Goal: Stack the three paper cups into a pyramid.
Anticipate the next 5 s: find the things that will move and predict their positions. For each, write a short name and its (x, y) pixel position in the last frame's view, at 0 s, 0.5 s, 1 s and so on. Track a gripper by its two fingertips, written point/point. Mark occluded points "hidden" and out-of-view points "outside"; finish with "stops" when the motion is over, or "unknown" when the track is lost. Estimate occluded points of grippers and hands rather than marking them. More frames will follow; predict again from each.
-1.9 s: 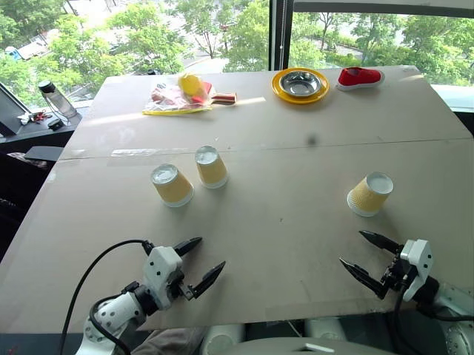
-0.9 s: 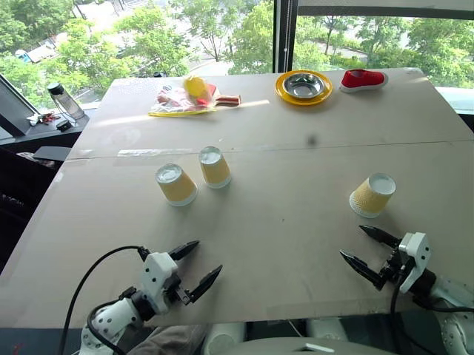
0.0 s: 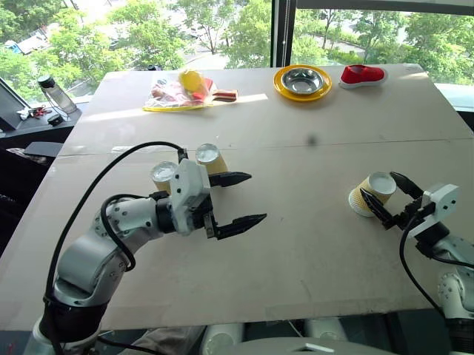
yellow paper cup: (370, 195) (368, 191) (313, 170) (283, 168) (278, 170) (280, 167) (310, 163) stops
left gripper: (252, 176)/(267, 214) (260, 169)/(277, 207) (228, 175)/(253, 200) (211, 184)/(240, 205) (210, 186)/(238, 208) (212, 187)/(239, 211) (221, 181)/(248, 208) (218, 177)/(246, 201) (200, 145)/(234, 158) (197, 139)/(231, 148) (198, 134)/(230, 141)
right gripper: (390, 172)/(360, 188) (385, 172)/(359, 184) (326, 150)/(303, 164) (293, 148)/(272, 163) (287, 146)/(266, 165) (287, 147)/(268, 163) (319, 143)/(299, 156) (322, 133)/(299, 152) (344, 177)/(328, 206) (361, 191)/(343, 224) (363, 188)/(343, 221)

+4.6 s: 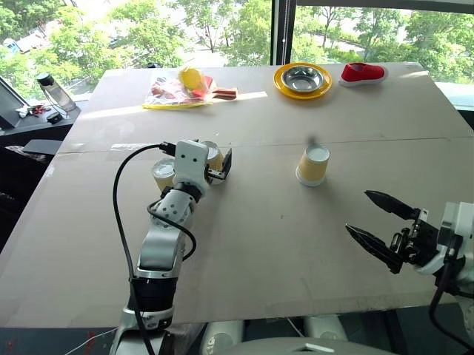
yellow paper cup: (212, 163) (213, 162) (215, 161) (215, 160) (218, 159) (248, 158) (279, 163) (284, 163) stops
left gripper: (198, 139)/(231, 148) (198, 133)/(229, 140) (198, 127)/(228, 132) (201, 138)/(229, 143) (205, 141)/(228, 145) (238, 141)/(262, 146) (271, 145)/(294, 155) (278, 145)/(299, 155) (279, 140)/(303, 157) (233, 145)/(265, 158) (158, 159)/(200, 164)
right gripper: (364, 192)/(345, 225) (363, 187)/(343, 220) (362, 181)/(340, 216) (362, 180)/(340, 214) (363, 179)/(340, 213) (364, 181)/(341, 215) (367, 182)/(344, 214) (370, 183)/(345, 214) (370, 182)/(345, 214) (358, 179)/(338, 215) (337, 177)/(327, 217)

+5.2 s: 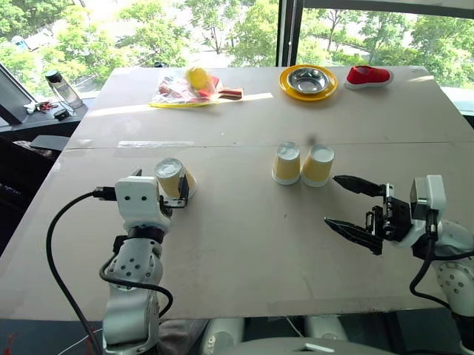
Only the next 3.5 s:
yellow paper cup: (177, 180) (178, 179) (197, 153) (260, 110) (304, 124) (303, 131) stops
left gripper: (141, 169)/(185, 173) (153, 166)/(186, 167) (180, 136)/(206, 138) (249, 86)/(275, 98) (299, 98)/(321, 116) (302, 105)/(322, 128) (307, 97)/(327, 127) (304, 81)/(325, 112)
right gripper: (333, 177)/(324, 219) (334, 177)/(324, 218) (343, 174)/(330, 212) (368, 171)/(345, 201) (382, 176)/(352, 200) stops

